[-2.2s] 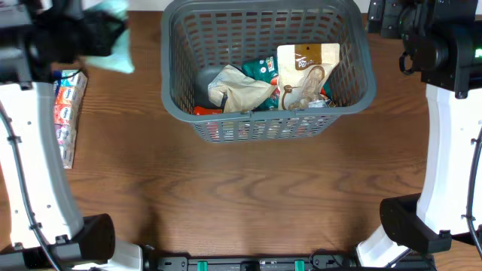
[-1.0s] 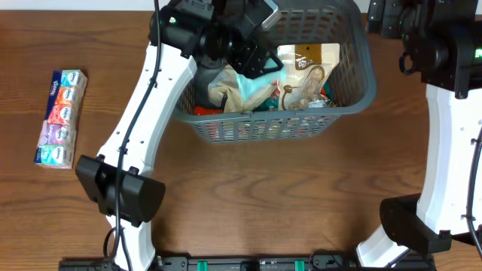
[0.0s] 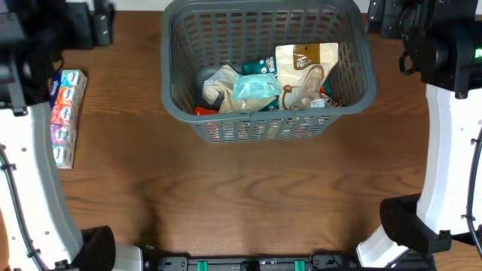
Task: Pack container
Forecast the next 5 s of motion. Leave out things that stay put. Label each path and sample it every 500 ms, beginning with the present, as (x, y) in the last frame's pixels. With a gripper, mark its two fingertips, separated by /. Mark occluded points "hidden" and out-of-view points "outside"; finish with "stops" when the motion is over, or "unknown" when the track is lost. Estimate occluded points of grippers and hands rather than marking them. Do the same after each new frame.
multicolored pocket tissue multipack: (61, 119) (61, 119) (61, 119) (61, 119) (61, 119) (61, 118) (50, 98) (45, 50) (79, 14) (137, 9) (197, 14)
robot's left gripper: (43, 14)/(101, 16) outside/(49, 85) (23, 130)/(66, 121) (36, 120)/(75, 118) (44, 135)/(80, 133) (64, 136)/(69, 135) (63, 135)/(70, 134) (26, 50)/(36, 51) outside outside outside/(212, 1)

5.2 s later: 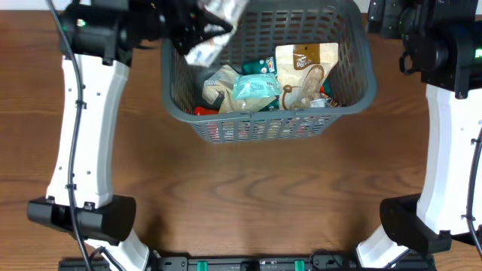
multicolored pocket tissue multipack: (221, 17) (247, 41) (263, 68) (260, 86) (257, 88) stops
robot's left gripper: (223, 19)/(227, 26) (242, 58)/(245, 64) (247, 79)/(249, 84) (239, 72)/(254, 103) (216, 26)/(242, 66) (60, 51)/(126, 64) (42, 64)/(112, 72) (26, 80)/(99, 79) outside/(67, 146) (34, 194)/(90, 170) (66, 184)/(111, 161)

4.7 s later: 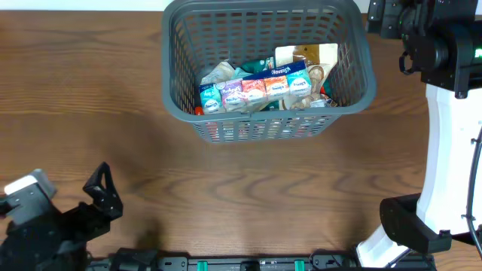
robot's left gripper: (48, 192)/(99, 169) (80, 179)/(121, 158) (91, 185)/(130, 166) (102, 183)/(138, 165) (108, 183)/(142, 166) (109, 184)/(142, 166) (112, 173)/(144, 157) (106, 164)/(138, 148) (104, 161)/(138, 147) (99, 158)/(142, 151) (99, 157)/(142, 151)

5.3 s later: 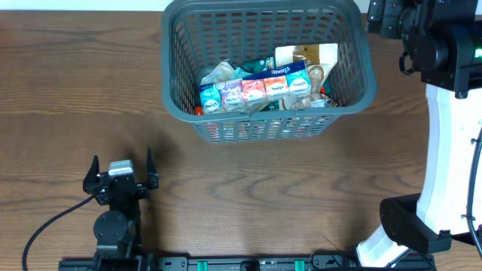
robot's right gripper: (384, 4)/(443, 6) (384, 4)/(443, 6) (385, 5)/(445, 5) (402, 6)/(470, 8) (460, 68)/outside (427, 118)/outside (375, 124)/(429, 124) (348, 139)/(394, 133) (337, 152)/(380, 146) (332, 156)/(372, 152) (330, 157)/(369, 153)

